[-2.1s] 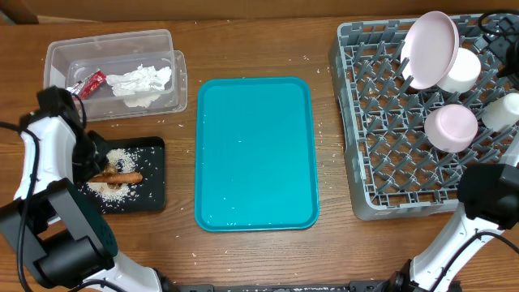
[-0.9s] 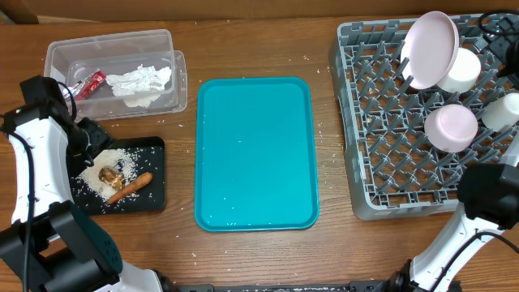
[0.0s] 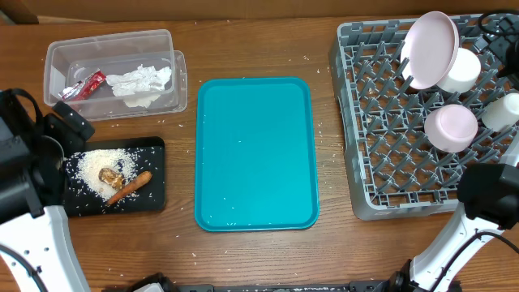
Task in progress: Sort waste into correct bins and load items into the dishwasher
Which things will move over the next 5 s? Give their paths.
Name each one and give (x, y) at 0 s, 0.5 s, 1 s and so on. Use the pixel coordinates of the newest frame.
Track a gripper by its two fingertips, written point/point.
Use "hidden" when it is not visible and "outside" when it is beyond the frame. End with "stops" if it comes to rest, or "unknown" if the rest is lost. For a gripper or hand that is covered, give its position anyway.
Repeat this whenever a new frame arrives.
robot's left gripper: (35, 157)/(73, 119) (46, 150)/(81, 114) (59, 153)/(93, 120) (64, 155)/(97, 123) stops
robot's right gripper: (483, 52)/outside (483, 52)/outside (483, 52)/outside (483, 52)/outside (483, 52)/outside (477, 59)/(515, 92) (458, 5)/(492, 38) outside outside (429, 47)/(471, 64) (385, 118)/(427, 119)

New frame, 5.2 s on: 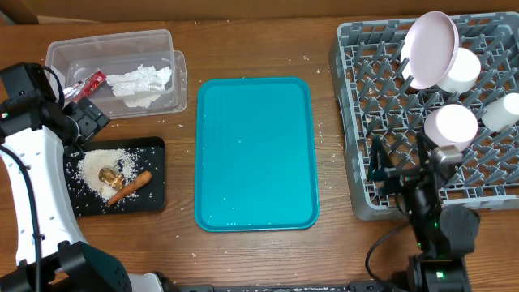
robot's left gripper: (64, 154)/(97, 122) (64, 154)/(97, 122) (64, 154)/(97, 122) (64, 154)/(97, 122) (64, 154)/(97, 122) (64, 154)/(97, 122) (64, 154)/(97, 122) (64, 165)/(100, 134) (128, 162)/(168, 148) (126, 179)/(168, 166) (128, 179)/(168, 169)
robot's right gripper: (374, 136)/(417, 132) (370, 149)/(413, 143) (372, 159)/(415, 153) (372, 164)/(413, 162) stops

